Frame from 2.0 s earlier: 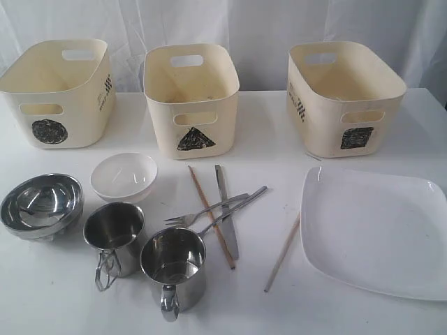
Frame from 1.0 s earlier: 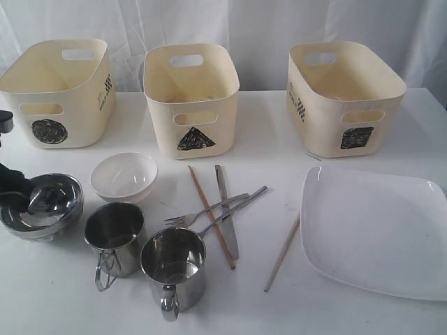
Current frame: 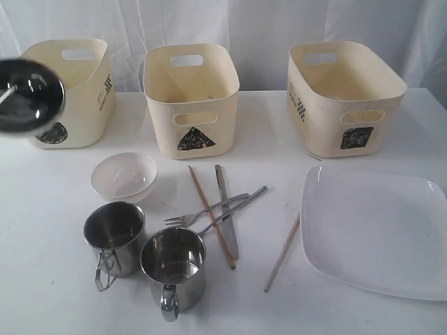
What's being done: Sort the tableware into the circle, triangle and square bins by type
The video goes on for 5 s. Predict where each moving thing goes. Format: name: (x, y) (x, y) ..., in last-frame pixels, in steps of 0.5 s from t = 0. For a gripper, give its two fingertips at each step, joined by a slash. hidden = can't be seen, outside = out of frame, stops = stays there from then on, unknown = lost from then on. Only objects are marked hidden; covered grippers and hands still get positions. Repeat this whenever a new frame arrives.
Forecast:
steel bowl: (25, 96) (43, 42) (49, 83) (52, 105) stops
small white bowl: (124, 177) (124, 177) (124, 177) (124, 177) (124, 177) (124, 177) (124, 177) (124, 177) (123, 178) (103, 148) (40, 18)
left gripper: (10, 89)/(3, 102) (44, 32)/(37, 40) (49, 51)/(40, 63) (53, 41)/(56, 61) (49, 24)/(58, 46) (57, 51)/(54, 61) (75, 138)/(71, 147) (117, 171)/(114, 182) (112, 171)/(113, 188) (97, 133)/(92, 149) (36, 7)/(34, 16)

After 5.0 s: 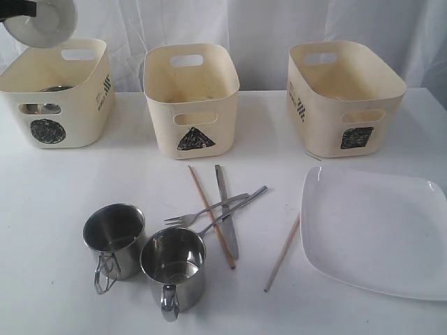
small white bowl: (40, 18) (49, 80) (55, 99) stops
steel mug with wire handle: (115, 244) (115, 244) (115, 244) (115, 244) (115, 244) (115, 244) (115, 244) (71, 123) (47, 59) (52, 71) (57, 84)
left gripper: (36, 7)/(34, 16) (51, 52)/(47, 59) (51, 42)/(55, 57) (46, 94)/(43, 108) (83, 164)/(77, 177) (106, 205)/(99, 214) (111, 221)/(100, 233) (71, 109)/(59, 120) (52, 45)/(39, 56) (57, 51)/(43, 62) (61, 57)/(47, 68)

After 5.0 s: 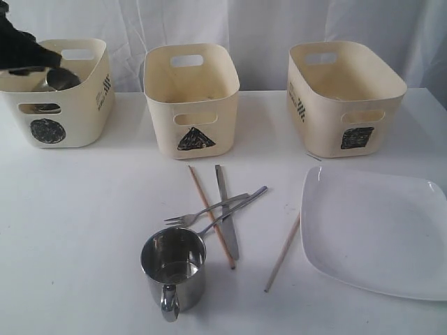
steel mug with wire handle: (57, 84) hidden (57, 84) (57, 84) (57, 84) (57, 84) (58, 83) (67, 82) (75, 80) stops
steel mug with solid handle: (173, 271) (173, 271) (173, 271) (173, 271) (136, 186) (99, 101) (72, 47) (65, 63) (57, 78) (54, 84) (54, 84)
left gripper: (61, 57)/(47, 68) (133, 158)/(129, 177) (179, 230)/(169, 243) (177, 250)/(166, 265) (140, 170)/(129, 184) (102, 91)/(92, 103) (75, 37)/(67, 47) outside outside outside outside

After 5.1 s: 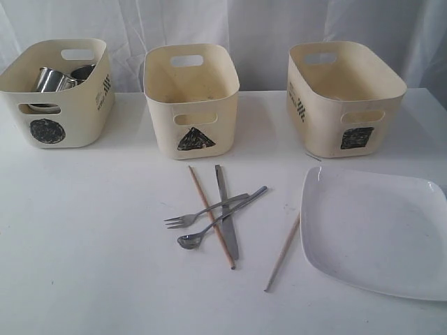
right gripper: outside outside outside outside outside outside (383, 179)/(420, 219) (299, 203)/(305, 202) (244, 215)/(228, 193) (242, 212)/(227, 197) (234, 220)/(221, 207)

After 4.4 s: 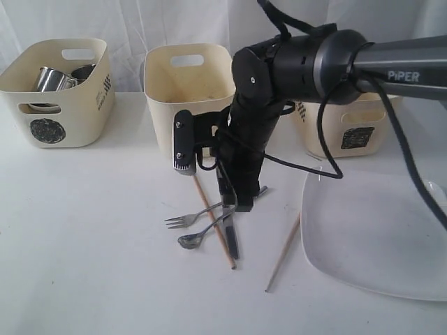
steel fork: (206, 211) (206, 214) (206, 217) (205, 209) (199, 156) (194, 103) (213, 60) (223, 23) (221, 31) (211, 68) (194, 120)
long steel spoon: (221, 218) (221, 218) (221, 218) (220, 210) (216, 168) (211, 126) (223, 89) (223, 49) (219, 52) (212, 82) (203, 119)
right gripper: (244, 210)/(228, 195) (236, 218)/(222, 205) (228, 227)/(216, 214) (218, 222)/(210, 212) (199, 164)/(202, 160) (179, 106)/(194, 109) (193, 59)/(212, 67) (209, 19)/(223, 30) (206, 8)/(222, 25) (191, 17)/(213, 40) (181, 32)/(198, 47)

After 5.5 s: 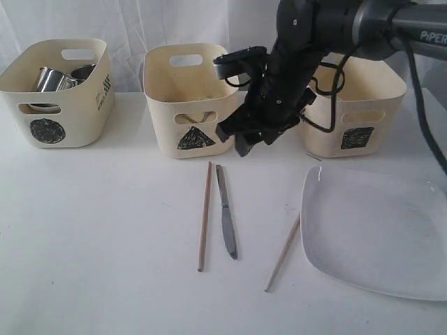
wooden chopstick: (205, 216) (205, 216) (205, 216) (203, 215) (220, 167) (242, 106) (255, 55) (232, 39) (214, 72) (198, 117) (198, 117)
right gripper: (221, 135)/(242, 154) (196, 185)/(229, 180) (189, 205)/(222, 200) (187, 202)/(210, 198) (209, 146)/(228, 153) (237, 79)/(253, 98) (252, 24)/(267, 52) (216, 20)/(237, 42) (212, 42)/(238, 58) (217, 70)/(246, 81) (191, 163)/(218, 176)

